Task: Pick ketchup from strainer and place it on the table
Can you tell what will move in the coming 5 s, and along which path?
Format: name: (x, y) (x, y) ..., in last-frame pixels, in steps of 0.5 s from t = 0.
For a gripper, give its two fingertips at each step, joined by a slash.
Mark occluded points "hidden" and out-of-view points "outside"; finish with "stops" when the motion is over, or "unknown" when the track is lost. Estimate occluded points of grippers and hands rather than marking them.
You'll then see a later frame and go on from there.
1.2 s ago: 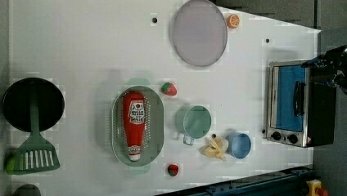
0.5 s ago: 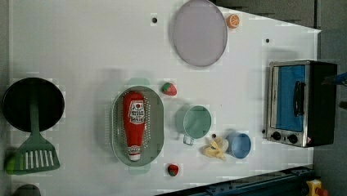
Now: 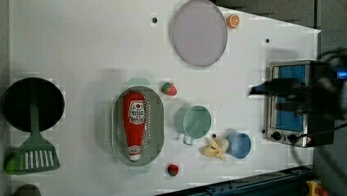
red ketchup bottle: (134, 122) (134, 122) (134, 122) (134, 122) (134, 122) (134, 123) (139, 124) (157, 122) (216, 89) (272, 79) (270, 91)
black robot gripper: (249, 93)/(268, 91) (171, 126)/(184, 129) (138, 125)/(149, 129) (128, 124)/(142, 127) (124, 122)/(141, 123) (123, 113)/(140, 114) (131, 113)/(142, 114) (150, 106)/(160, 107) (209, 75)/(220, 75) (267, 64)/(277, 63) (266, 77)/(275, 75)

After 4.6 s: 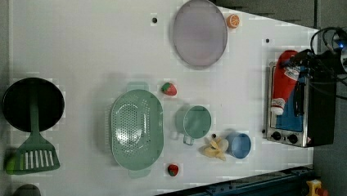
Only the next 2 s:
red ketchup bottle: (285, 80) (264, 95) (243, 105) (226, 105) (221, 103)
black robot gripper: (281, 64)/(291, 63) (260, 81)/(269, 80) (239, 93)/(247, 92) (225, 94)/(237, 93) (223, 92)/(239, 93)

